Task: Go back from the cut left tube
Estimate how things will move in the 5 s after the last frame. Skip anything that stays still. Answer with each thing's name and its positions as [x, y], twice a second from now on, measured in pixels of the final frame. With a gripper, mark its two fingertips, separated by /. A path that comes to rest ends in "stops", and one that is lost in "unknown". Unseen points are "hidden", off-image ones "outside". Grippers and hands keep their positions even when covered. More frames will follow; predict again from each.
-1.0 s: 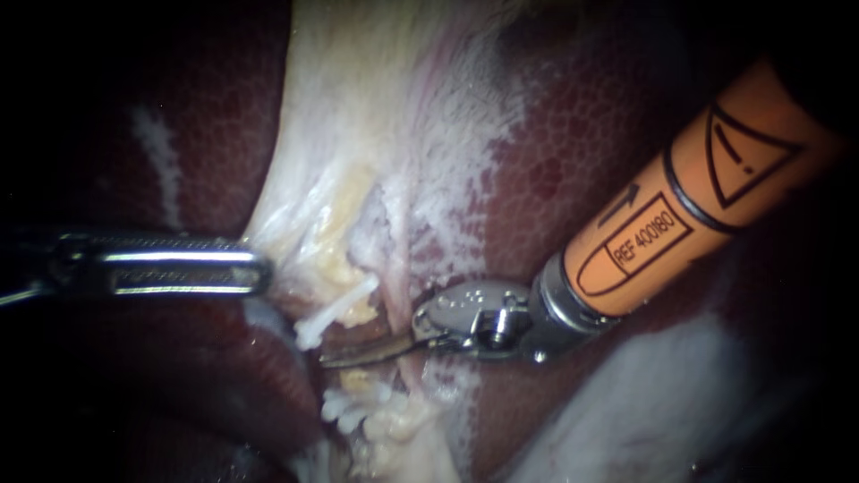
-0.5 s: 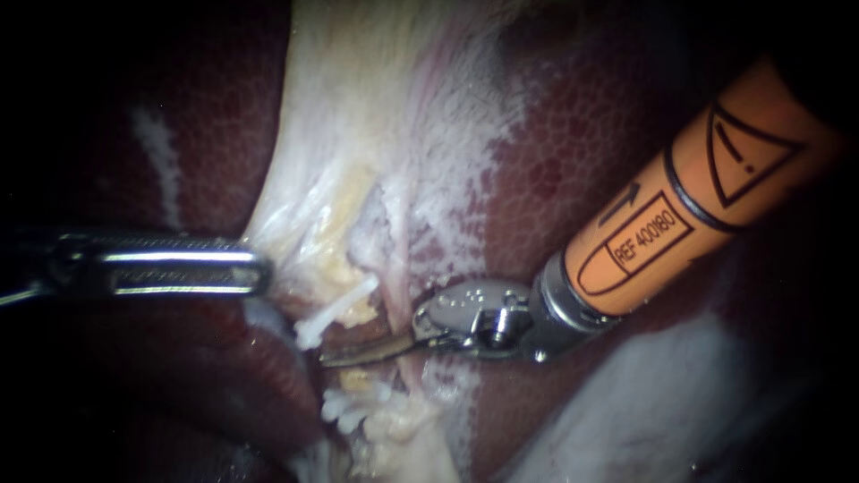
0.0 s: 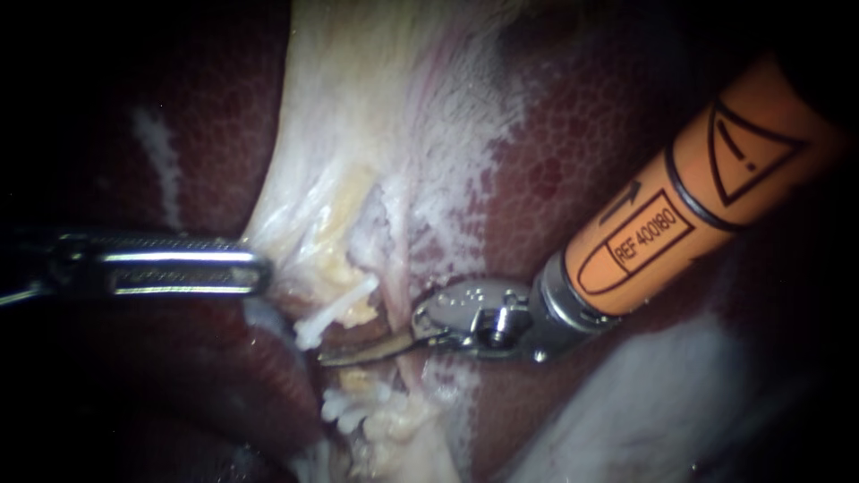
pale gallbladder with clipped duct: [353, 145] [353, 145] [353, 145] [353, 145] [353, 145] [353, 145] [353, 145] [353, 145] [362, 141] [391, 136] [409, 133]
left forceps gripper: [270, 276] [270, 276] [270, 276] [270, 275] [270, 270] [270, 268] [271, 268] [271, 268] [281, 260] [323, 240] [376, 243]
right scissors gripper: [318, 358]/[319, 362] [322, 354]/[331, 373] [326, 350]/[342, 384] [344, 342]/[368, 389] [424, 312]/[449, 363] [494, 259]/[522, 319] [500, 246]/[528, 319] [506, 233]/[534, 319] [510, 216]/[537, 305] stops

